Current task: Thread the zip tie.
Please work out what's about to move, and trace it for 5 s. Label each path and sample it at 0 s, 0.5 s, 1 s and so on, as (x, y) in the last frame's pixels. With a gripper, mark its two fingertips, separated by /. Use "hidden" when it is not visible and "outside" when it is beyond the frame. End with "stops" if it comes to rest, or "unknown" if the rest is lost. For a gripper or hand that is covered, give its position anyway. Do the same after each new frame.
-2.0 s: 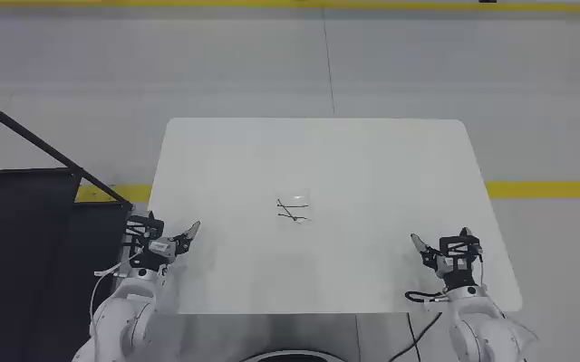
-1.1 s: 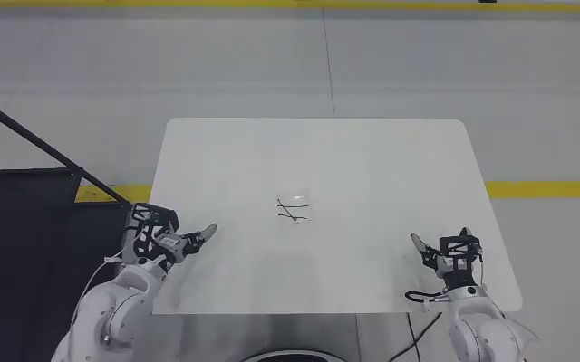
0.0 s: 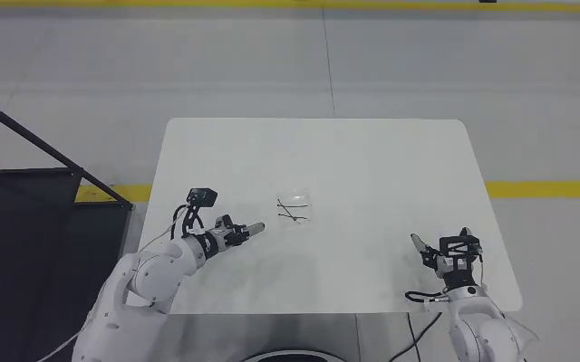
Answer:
robot's left gripper: (228, 222)/(265, 225) (245, 211)/(278, 201) (249, 212)/(281, 200) (260, 207)/(286, 197) (270, 203)/(282, 198) (271, 203)/(283, 198) (274, 202)/(284, 198) (280, 200)/(280, 200) (278, 199)/(278, 199) (271, 204)/(271, 204) (270, 207)/(270, 207)
robot's right gripper: (409, 235)/(467, 229) (409, 235)/(467, 229) (409, 235)/(467, 229) (409, 235)/(467, 229) (409, 235)/(467, 229) (409, 235)/(467, 229) (409, 235)/(467, 229) (409, 235)/(467, 229) (409, 235)/(467, 229) (409, 235)/(464, 228) (398, 236)/(445, 224)

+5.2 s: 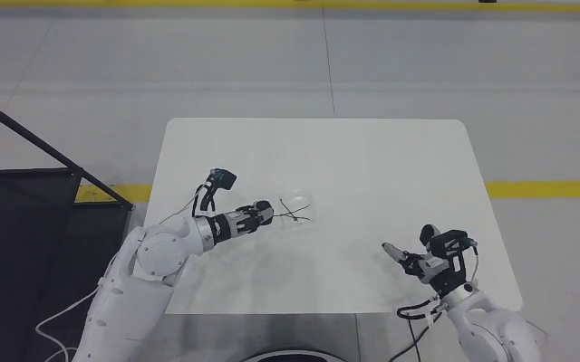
black zip tie: (290, 213) (298, 216) (305, 220) (316, 233) (318, 240) (320, 241) (320, 242) (321, 240) (330, 228) (332, 216) (332, 210)
robot's left gripper: (274, 209)/(274, 209) (284, 210)/(284, 210) (289, 214)/(289, 214) (301, 225)/(301, 225) (303, 230)/(303, 231) (305, 231)/(305, 232) (305, 232)/(306, 233) (306, 228)/(306, 229) (279, 197)/(303, 221) (279, 196)/(308, 219) (304, 202)/(324, 215)
robot's right gripper: (380, 245)/(425, 226) (337, 251)/(351, 231) (333, 258)/(338, 237) (340, 245)/(335, 235) (325, 244)/(324, 237) (321, 244)/(321, 240) (320, 242)/(320, 241) (320, 241)/(320, 241) (335, 223)/(335, 223) (333, 217)/(333, 217) (333, 209)/(333, 209)

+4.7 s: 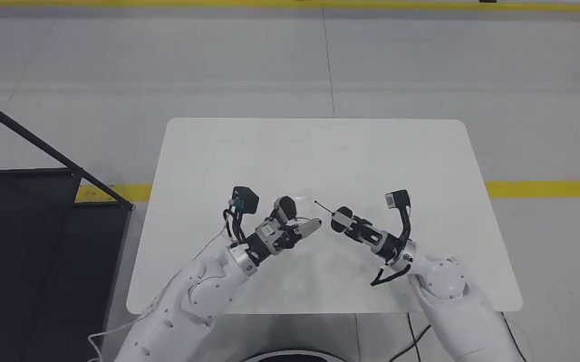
black zip tie: (331, 212) (333, 209) (333, 208) (331, 210) (330, 212) (330, 212) (330, 212) (330, 212) (330, 212) (327, 210) (313, 202)
robot's left gripper: (290, 200)/(321, 225) (308, 202)/(323, 211) (312, 204)/(328, 214) (320, 203)/(331, 210) (324, 203)/(331, 207) (328, 205)/(329, 205) (326, 204)/(333, 208) (330, 206)/(332, 207) (330, 205)/(330, 205) (327, 203)/(327, 203) (310, 193)/(310, 194)
robot's right gripper: (332, 212)/(332, 212) (335, 208)/(335, 208) (334, 208)/(334, 208) (332, 210)/(332, 210) (331, 212)/(331, 212) (331, 211)/(330, 211) (331, 211)/(331, 211) (330, 211)/(330, 211) (331, 211)/(331, 211) (335, 210)/(334, 211) (346, 212)/(342, 212)

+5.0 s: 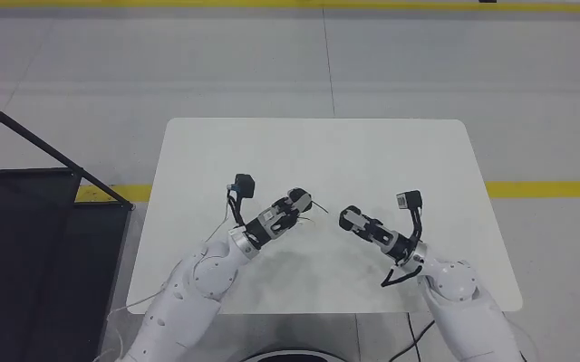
black zip tie: (313, 202) (264, 197) (250, 205) (234, 199) (238, 204) (226, 195) (223, 192) (222, 189) stops
robot's left gripper: (310, 193)/(310, 194) (261, 189)/(262, 190) (249, 197)/(249, 197) (231, 191)/(231, 191) (236, 196)/(236, 196) (224, 188)/(224, 188) (219, 184)/(220, 184) (220, 181)/(220, 181) stops
robot's right gripper: (346, 212)/(342, 212) (312, 225)/(337, 210) (302, 230)/(333, 210) (268, 239)/(316, 204) (263, 241)/(309, 204) (262, 228)/(298, 196) (272, 221)/(293, 201) (273, 219)/(286, 206) (277, 214)/(283, 208) (281, 213)/(284, 210) (272, 218)/(283, 207)

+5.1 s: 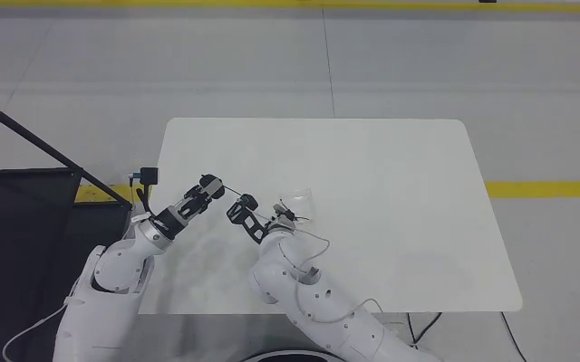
black zip tie: (223, 186) (222, 185) (223, 183) (244, 196) (262, 211) (276, 220) (285, 227) (290, 236) (293, 240) (298, 246) (297, 246)
black zip tie: (295, 217) (293, 220) (289, 220) hidden (299, 212) (307, 219) (309, 223) (303, 229) (301, 233) stops
robot's left gripper: (221, 178)/(221, 178) (220, 178)/(220, 178) (220, 175)/(220, 175) (249, 192)/(250, 192) (262, 205)/(262, 205) (283, 216)/(283, 216) (287, 218)/(287, 219) (294, 231)/(294, 231) (296, 231)/(296, 232) (303, 239)/(303, 239) (302, 238)/(302, 239)
robot's right gripper: (272, 218)/(283, 207) (277, 212)/(279, 210) (279, 207)/(280, 207) (275, 186)/(275, 186) (299, 189)/(299, 189) (311, 217)/(311, 217) (310, 216)/(311, 215) (300, 228)/(300, 228) (299, 231)/(299, 231) (295, 234)/(296, 233) (294, 230)/(294, 229)

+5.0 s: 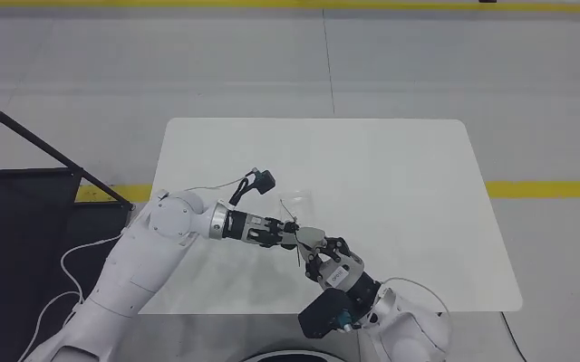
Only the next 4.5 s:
black zip tie: (297, 246) (297, 246) (297, 246) (297, 246) (298, 248) (297, 251) (296, 252) (297, 253) (298, 256) (298, 259)
black zip tie: (296, 233) (295, 230) (294, 230) (291, 234) (287, 242) (288, 243) (285, 246) (293, 238) (298, 236) (303, 233)
robot's left gripper: (302, 238)/(302, 239) (302, 238)/(302, 239) (302, 238)/(302, 239) (302, 238)/(302, 239) (304, 239)/(304, 239) (304, 241)/(304, 242) (303, 242)/(303, 242) (302, 246)/(302, 246) (302, 249)/(302, 249) (304, 253)/(304, 254)
robot's right gripper: (294, 230)/(294, 229) (294, 227)/(294, 226) (294, 225)/(294, 225) (290, 229)/(290, 229) (286, 237)/(286, 237) (286, 240)/(286, 240) (284, 244)/(285, 243) (292, 233)/(293, 232) (300, 227)/(300, 226) (304, 223)/(304, 223)

